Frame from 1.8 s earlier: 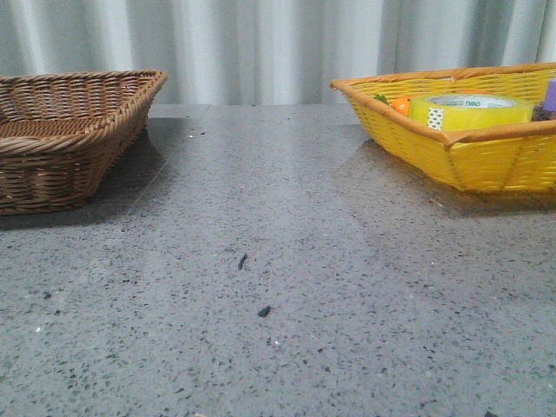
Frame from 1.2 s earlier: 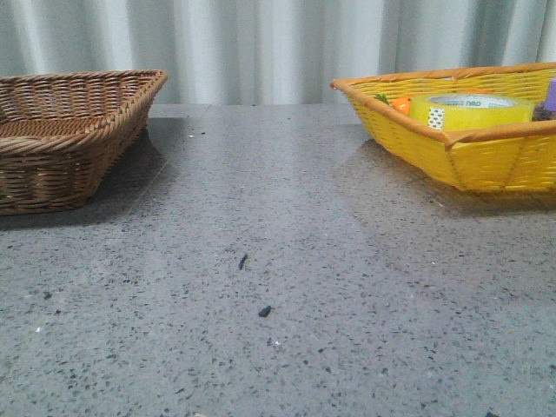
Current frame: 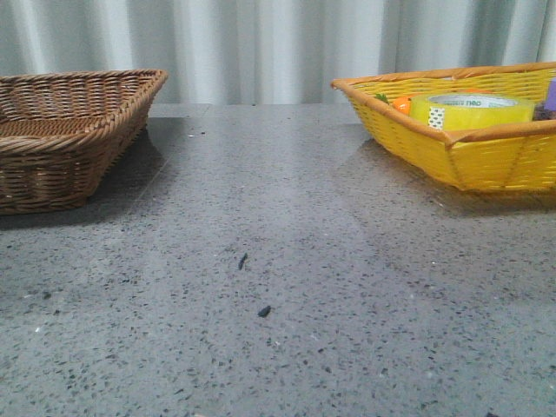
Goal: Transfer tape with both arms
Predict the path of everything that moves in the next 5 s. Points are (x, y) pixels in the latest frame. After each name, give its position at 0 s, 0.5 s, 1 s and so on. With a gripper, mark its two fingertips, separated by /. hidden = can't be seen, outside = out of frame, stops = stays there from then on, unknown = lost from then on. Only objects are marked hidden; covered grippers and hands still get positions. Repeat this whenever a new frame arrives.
yellow tape roll: (473, 129) (473, 129) (473, 129) hidden hidden hidden (274, 142) stops
left gripper: outside outside outside outside outside outside outside outside outside (230, 105)/(292, 104) (241, 108)/(281, 109)
right gripper: outside outside (428, 74)/(486, 69) outside outside outside (201, 66)/(272, 65) outside outside outside outside

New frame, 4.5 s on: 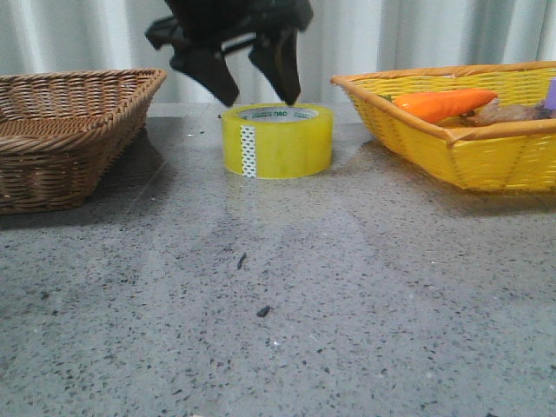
yellow tape roll: (277, 142) (277, 142) (277, 142) (270, 144) hidden (51, 59) (38, 100) (29, 127) stops
left gripper: (230, 105)/(292, 104) (241, 108)/(281, 109) (201, 129)/(269, 123) (212, 129)/(246, 127) outside (0, 42)/(17, 40) (0, 52)/(18, 51) outside outside outside outside

